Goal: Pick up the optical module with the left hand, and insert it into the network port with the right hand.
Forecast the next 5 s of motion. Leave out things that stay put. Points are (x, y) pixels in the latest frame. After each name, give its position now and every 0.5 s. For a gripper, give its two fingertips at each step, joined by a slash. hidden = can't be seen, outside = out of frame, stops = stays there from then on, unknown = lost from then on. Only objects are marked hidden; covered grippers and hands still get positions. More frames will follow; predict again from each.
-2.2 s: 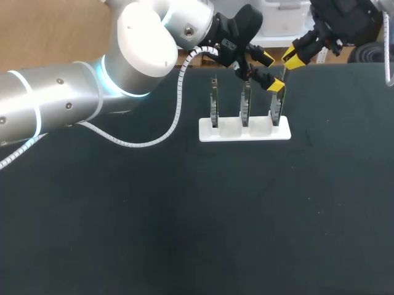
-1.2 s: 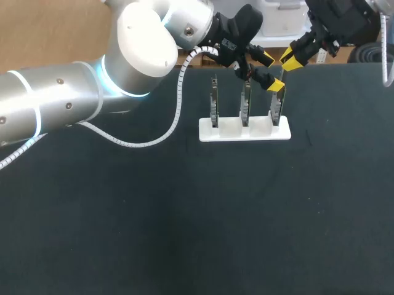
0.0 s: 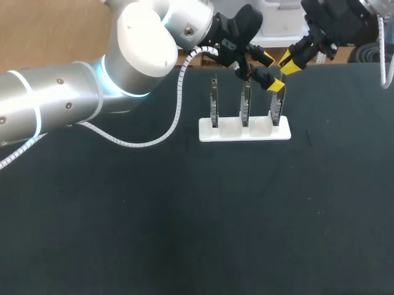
robot's right gripper: (283, 70)/(282, 67) (283, 71)/(282, 67) (283, 72)/(282, 68) (283, 75)/(280, 65) (292, 74)/(287, 50) (305, 81)/(298, 56) (304, 70)/(303, 64) (289, 68)/(289, 68) (281, 71)/(281, 71) stops

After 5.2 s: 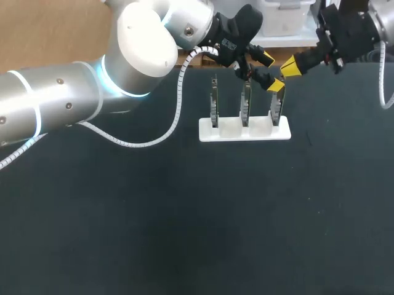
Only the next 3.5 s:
robot's left gripper: (271, 64)/(279, 86) (271, 64)/(279, 86) (271, 64)/(279, 86) (271, 64)/(279, 86) (271, 64)/(279, 86) (271, 64)/(279, 86) (272, 63)/(280, 85) (259, 25)/(269, 51)
robot's right gripper: (283, 71)/(283, 71) (282, 72)/(282, 71) (282, 72)/(282, 72) (281, 74)/(281, 74) (280, 75)/(280, 75) (280, 75)/(280, 75) (292, 67)/(292, 67) (314, 65)/(314, 65)

